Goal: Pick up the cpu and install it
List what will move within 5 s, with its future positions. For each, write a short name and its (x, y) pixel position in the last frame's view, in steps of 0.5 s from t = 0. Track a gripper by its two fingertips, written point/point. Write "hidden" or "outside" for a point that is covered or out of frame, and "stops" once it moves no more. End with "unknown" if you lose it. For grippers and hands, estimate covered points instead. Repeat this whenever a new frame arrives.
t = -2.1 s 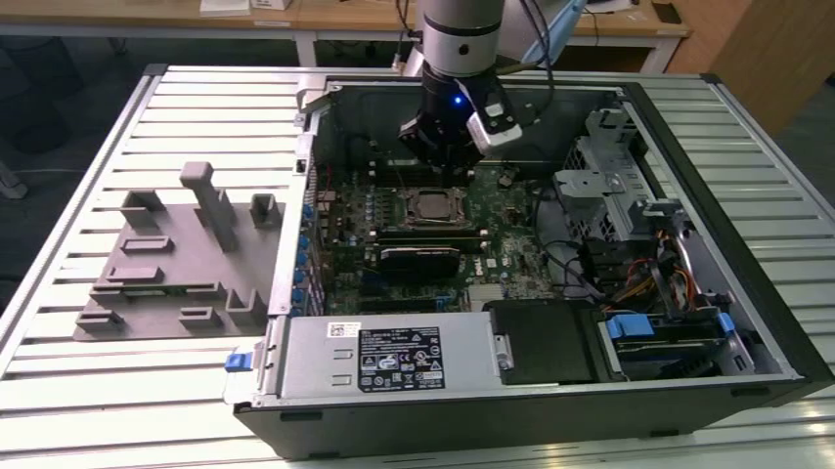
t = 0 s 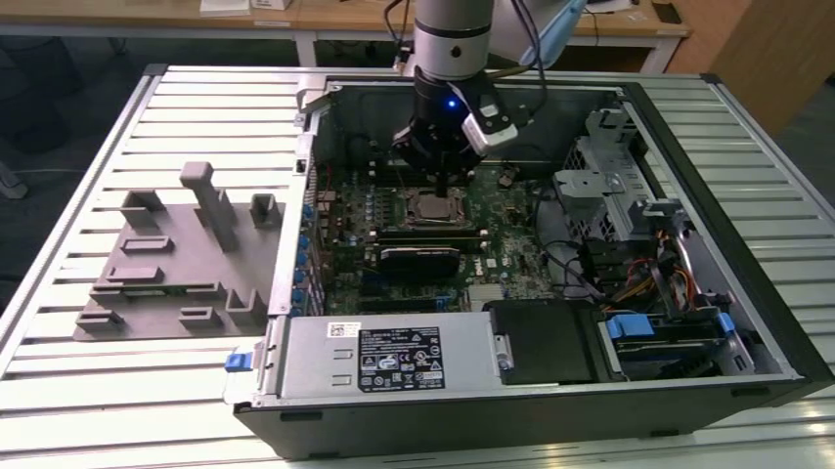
gripper: (442, 193)/(441, 193) (439, 195)/(438, 195) (435, 197)/(435, 197) (432, 199)/(431, 199) (427, 201)/(427, 201) (424, 200)/(423, 200) (421, 202)/(421, 202) (419, 203)/(418, 203) stops

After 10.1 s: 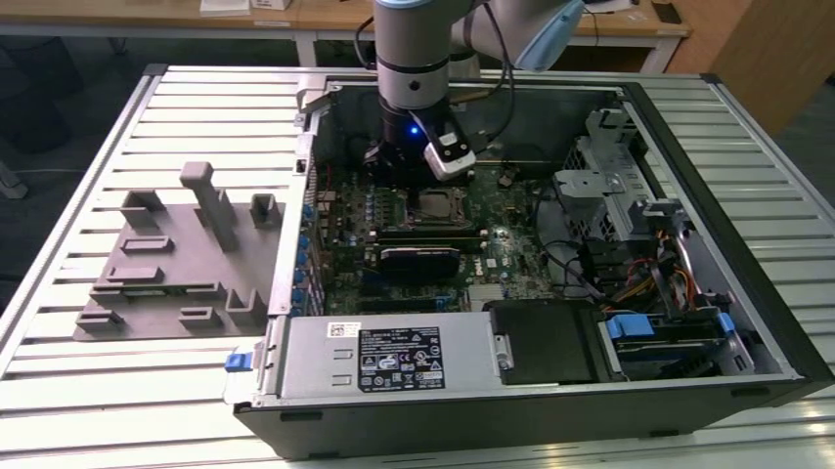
gripper: (414, 205)/(413, 205) (415, 205)/(415, 205) (417, 205)/(417, 205) (418, 205)/(417, 205) (418, 204)/(417, 204) (418, 200)/(418, 200) (419, 195)/(418, 195) (419, 193)/(418, 193) (422, 193)/(422, 193) (433, 193)/(433, 193) (438, 193)/(438, 193)

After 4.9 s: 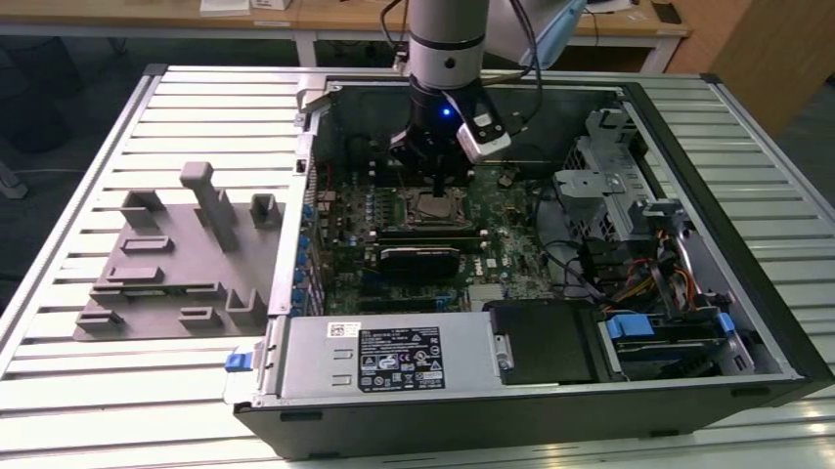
gripper: (438, 193)/(438, 193) (438, 192)/(438, 192) (439, 188)/(439, 188) (439, 186)/(439, 186) (439, 186)/(439, 186) (439, 186)/(439, 186) (439, 186)/(438, 186) (435, 186)/(435, 186) (430, 186)/(430, 186) (425, 186)/(424, 186) (419, 186)/(418, 186)

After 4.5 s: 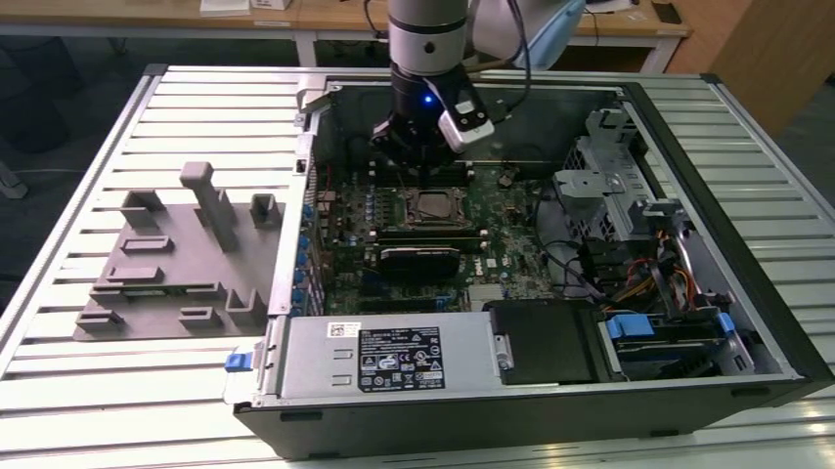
gripper: (425, 186)/(424, 186) (419, 186)/(418, 186) (412, 186)/(412, 186) (407, 186)/(407, 186) (400, 186)/(399, 186) (395, 186)/(394, 186) (391, 182)/(391, 182) (388, 178)/(388, 178) (388, 176)/(387, 176) stops

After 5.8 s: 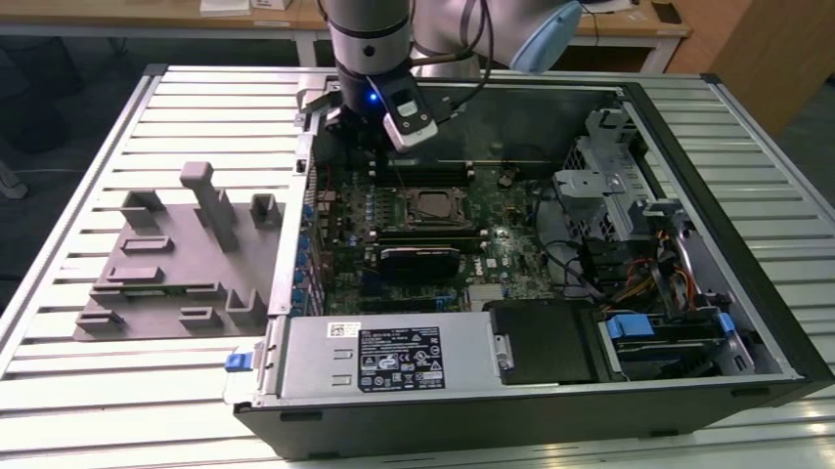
metal CPU socket lever: (398, 175) (398, 175) (398, 175) (398, 174) (399, 173) (409, 174) (418, 174) (429, 177) stops
gripper: (383, 165)/(383, 165) (383, 161)/(383, 161) (383, 157)/(383, 157) (383, 157)/(383, 157) (387, 157)/(387, 157) (396, 157)/(395, 157) (407, 157)/(407, 157) (421, 157)/(420, 157) (430, 157)/(430, 157) stops

